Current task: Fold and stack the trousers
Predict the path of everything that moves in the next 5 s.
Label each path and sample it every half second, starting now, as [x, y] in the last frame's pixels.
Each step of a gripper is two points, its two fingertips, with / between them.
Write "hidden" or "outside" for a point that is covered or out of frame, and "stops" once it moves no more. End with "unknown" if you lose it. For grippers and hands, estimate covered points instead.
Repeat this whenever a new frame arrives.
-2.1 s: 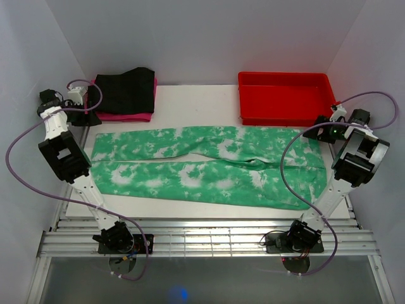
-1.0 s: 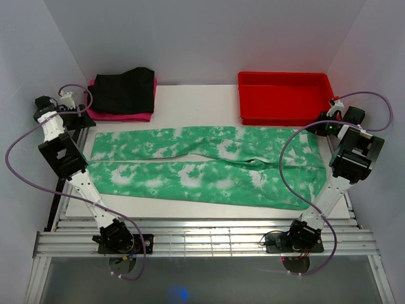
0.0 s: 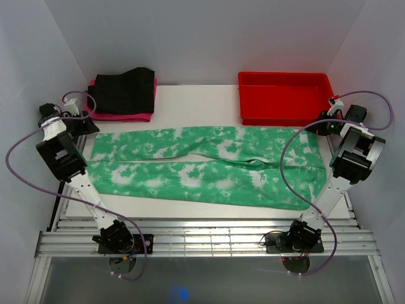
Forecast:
green tie-dye trousers: [216, 167] [216, 167] [216, 167] [216, 167] [216, 166] [205, 164] stops
robot's left gripper: [88, 132]/[99, 130] [91, 130]/[101, 127] [92, 132]/[101, 130] [97, 134]/[104, 132] [101, 135]/[102, 135] [92, 118]/[93, 117] [91, 115]/[92, 115] [93, 119]/[94, 119] stops
robot's right gripper: [306, 128]/[306, 128] [306, 128]/[306, 128] [306, 127]/[306, 127] [306, 127]/[306, 127] [307, 126]/[307, 126] [317, 111]/[317, 111] [312, 120]/[318, 120] [304, 131]/[311, 132] [301, 127]/[308, 128] [298, 130]/[303, 130] [297, 129]/[297, 129]

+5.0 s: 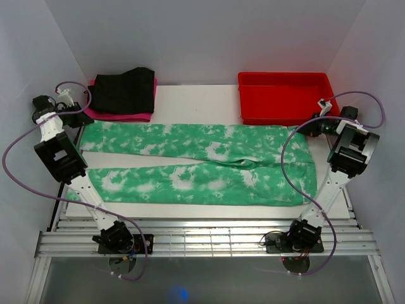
green tie-dye trousers: [202, 165] [206, 160] [206, 156] [207, 152] [211, 153] [218, 159] [214, 164] [209, 175] [215, 178] stops
robot's left gripper: [92, 121]/[93, 121] [89, 119]/[90, 119] [81, 111]/[82, 111] [75, 106]/[76, 106] [61, 120]/[63, 120] [69, 138]/[70, 139] [74, 137]/[76, 138] [71, 158]/[73, 159] [72, 180]/[74, 181] [61, 188]/[73, 193] [82, 166]/[94, 173]
robot's right gripper: [296, 130]/[296, 130] [315, 117]/[315, 117] [322, 114]/[322, 114] [328, 106]/[328, 106] [336, 113]/[336, 113] [341, 116]/[341, 116] [329, 126]/[329, 126] [325, 149]/[325, 149] [327, 176]/[328, 175] [327, 186]/[337, 175] [306, 166]/[315, 156]

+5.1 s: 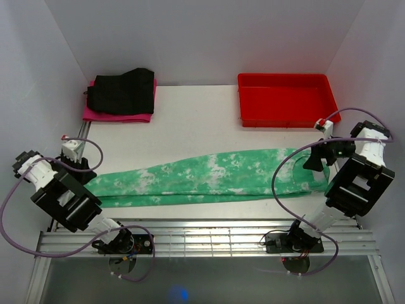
green tie-dye trousers: [217, 179] [220, 179] [225, 176] stops
robot's left gripper: [84, 167]/[96, 174] [98, 180]/[109, 184] [94, 177]/[104, 179] [104, 196]/[112, 200] [89, 172]/[96, 173] [98, 180]/[104, 180] [102, 187]/[112, 190] [117, 176]/[125, 181] [130, 194]/[137, 199] [91, 172]/[100, 172] [93, 187]/[99, 185]
robot's right gripper: [304, 166]/[313, 158] [303, 185]/[312, 181] [313, 182]/[323, 177] [315, 176]/[325, 172] [312, 176]/[322, 172] [313, 175]/[323, 171] [312, 176]/[322, 172] [311, 176]/[321, 172] [311, 175]/[320, 171] [308, 176]/[318, 172] [307, 177]/[316, 174]

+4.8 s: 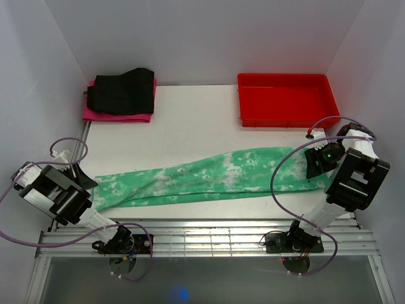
green tie-dye trousers: [226, 177] [226, 177] [226, 177] [223, 178] [216, 179] [217, 179] [219, 177] [227, 165] stops
robot's left gripper: [91, 186]/[97, 183] [93, 188]/[99, 186] [95, 191]/[100, 189] [93, 186]/[93, 186] [81, 179]/[83, 178] [71, 174]/[80, 176] [113, 192]/[119, 194] [117, 160]/[123, 161] [103, 152]/[108, 156] [96, 164]/[103, 170] [101, 172]/[106, 182]
robot's right gripper: [307, 178]/[317, 174] [306, 177]/[315, 173] [305, 177]/[315, 173] [305, 177]/[315, 173] [305, 176]/[314, 172] [305, 177]/[313, 169] [286, 184]/[294, 178] [297, 171]/[306, 167] [249, 163]/[250, 157] [233, 180]/[233, 174] [235, 176]/[235, 176]

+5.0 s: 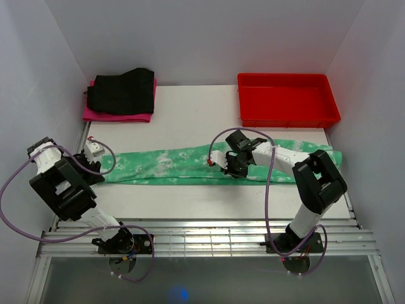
green tie-dye trousers: [228, 164] [228, 164] [231, 166] [231, 166] [231, 166] [228, 166] [227, 166] [226, 166] [225, 166] [218, 164] [202, 162]
robot's left gripper: [99, 170]/[105, 180] [104, 174]/[108, 185] [108, 182]/[108, 185] [116, 159]/[121, 165] [119, 173]/[123, 173] [99, 168]/[107, 165] [99, 173]/[105, 168] [85, 175]/[92, 168] [104, 169]/[108, 164] [98, 155]/[98, 155] [110, 126]/[110, 126]
robot's right gripper: [235, 177]/[235, 177] [236, 168]/[236, 168] [241, 183]/[241, 183] [240, 185]/[240, 179] [252, 161]/[262, 147] [256, 173]/[266, 164] [254, 172]/[264, 164] [254, 172]/[263, 164] [254, 172]/[263, 163] [247, 173]/[254, 165] [251, 158]/[260, 150]

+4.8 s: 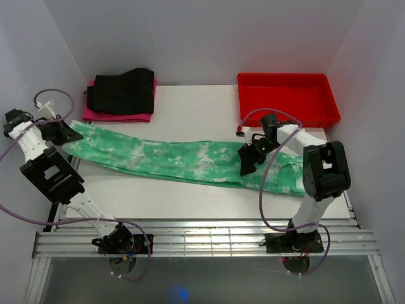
green tie-dye trousers: [196, 161] [210, 162] [222, 164] [228, 166] [230, 166] [230, 166] [230, 166] [230, 166] [230, 166] [230, 166] [227, 166]
robot's left gripper: [83, 137]/[83, 137] [148, 130]/[148, 130] [196, 148]/[196, 148] [208, 153]/[208, 153] [211, 158]/[224, 156] [165, 126]/[181, 134] [154, 156]/[161, 175] [161, 159]/[161, 176] [164, 153]/[164, 166] [165, 157]/[165, 159] [158, 157]/[158, 157]
robot's right gripper: [241, 174]/[248, 165] [265, 158]/[276, 152] [269, 169]/[280, 166] [268, 170]/[278, 167] [267, 170]/[277, 167] [250, 154]/[258, 151] [245, 167]/[254, 165] stops

